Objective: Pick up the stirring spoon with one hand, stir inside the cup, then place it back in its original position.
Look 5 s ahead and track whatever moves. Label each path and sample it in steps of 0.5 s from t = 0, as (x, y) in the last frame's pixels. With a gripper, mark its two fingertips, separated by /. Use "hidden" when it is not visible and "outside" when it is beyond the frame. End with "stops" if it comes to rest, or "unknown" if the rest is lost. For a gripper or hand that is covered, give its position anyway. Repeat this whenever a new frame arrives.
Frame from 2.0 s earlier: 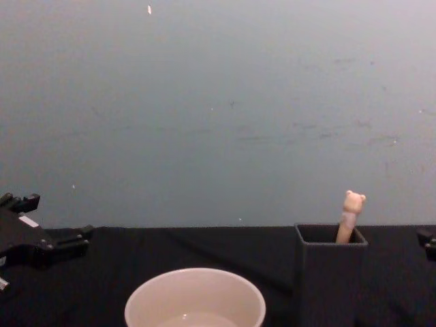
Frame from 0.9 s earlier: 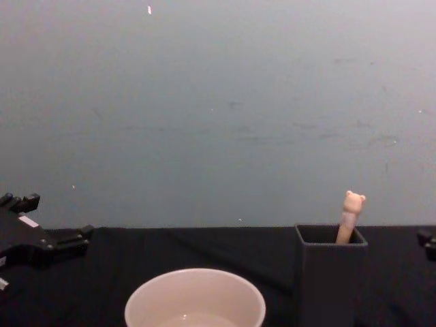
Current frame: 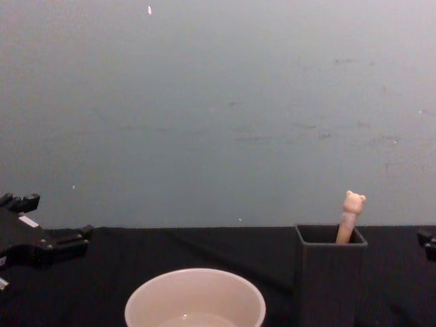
spoon with bear-shaped handle: (337, 256) (337, 256) (337, 256) (337, 256) (337, 256) (337, 256) (337, 256) (337, 256) (337, 255) (334, 228) (337, 168)
robot's right gripper: (426, 237)/outside (426, 237)/outside (409, 221)/outside (364, 222)/(402, 205) (327, 215)/(365, 202) (321, 213)/(359, 201) (324, 212)/(356, 201) (334, 208)/(348, 204) (337, 207)/(345, 204) (332, 177)/(341, 173) (345, 104)/(354, 100)

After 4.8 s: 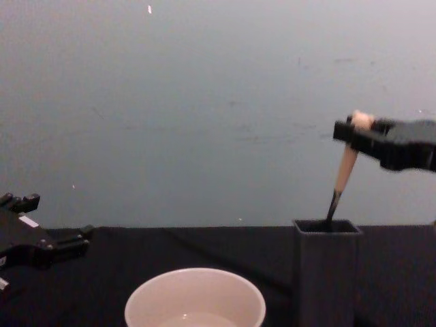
spoon with bear-shaped handle: (339, 185) (335, 142) (277, 147) (233, 208) (202, 254) (198, 266) (210, 271) (220, 281) (204, 287) (203, 273) (222, 269)
robot's right gripper: (341, 130)/(350, 126) (341, 82)/(350, 79) (282, 85)/(291, 81) (213, 145)/(222, 139) (190, 201)/(200, 192) (184, 218)/(193, 208) (196, 217)/(205, 207) (218, 226)/(226, 215) (184, 235)/(193, 224) (190, 218)/(199, 209) (209, 215)/(218, 206)

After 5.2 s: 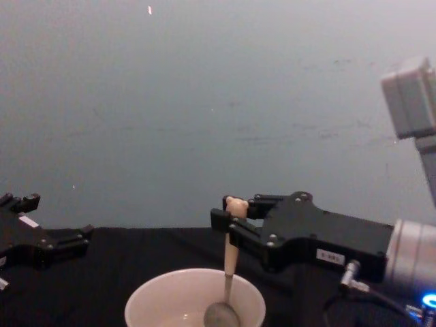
spoon with bear-shaped handle: (229, 270) (215, 289) (191, 279) (206, 265) (226, 272) (232, 275) (218, 272) (203, 268) (204, 276) (211, 285) (217, 295)
robot's right gripper: (218, 216)/(227, 207) (205, 231)/(214, 220) (175, 222)/(184, 212) (193, 212)/(202, 203) (215, 215)/(224, 206) (225, 229)/(234, 219) (187, 237)/(196, 227) (186, 215)/(196, 207) (195, 212)/(205, 204) (224, 213)/(234, 205) (207, 236)/(216, 226)

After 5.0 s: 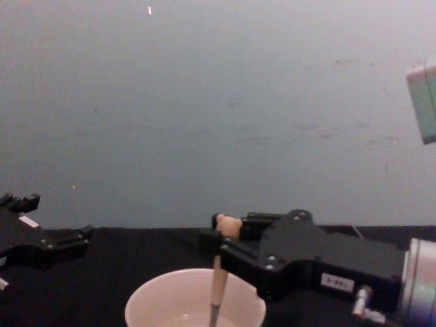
spoon with bear-shaped handle: (217, 295) (202, 277) (203, 261) (216, 228) (257, 169) (310, 141) (332, 145) (337, 152) (341, 158) (336, 192) (335, 222)
robot's right gripper: (207, 236)/(216, 226) (177, 225)/(188, 216) (192, 214)/(202, 206) (200, 196)/(210, 188) (247, 98)/(258, 93) (317, 80)/(328, 76) (335, 84)/(346, 80) (338, 87)/(349, 83) (341, 95)/(352, 91) (335, 128)/(346, 124) (333, 170)/(344, 167)

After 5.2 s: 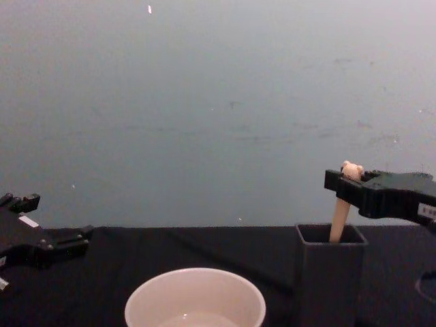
spoon with bear-shaped handle: (335, 233) (334, 243) (332, 253) (332, 256) (334, 256) (337, 256) stops
robot's right gripper: (333, 179)/(344, 176) (330, 193)/(341, 190) (329, 204)/(340, 202) (328, 209)/(339, 206) (321, 209)/(343, 204) (309, 211)/(354, 201) (312, 183)/(362, 173) (368, 136)/(424, 129) (373, 225)/(427, 210) (370, 245)/(423, 227) (370, 243)/(423, 226)

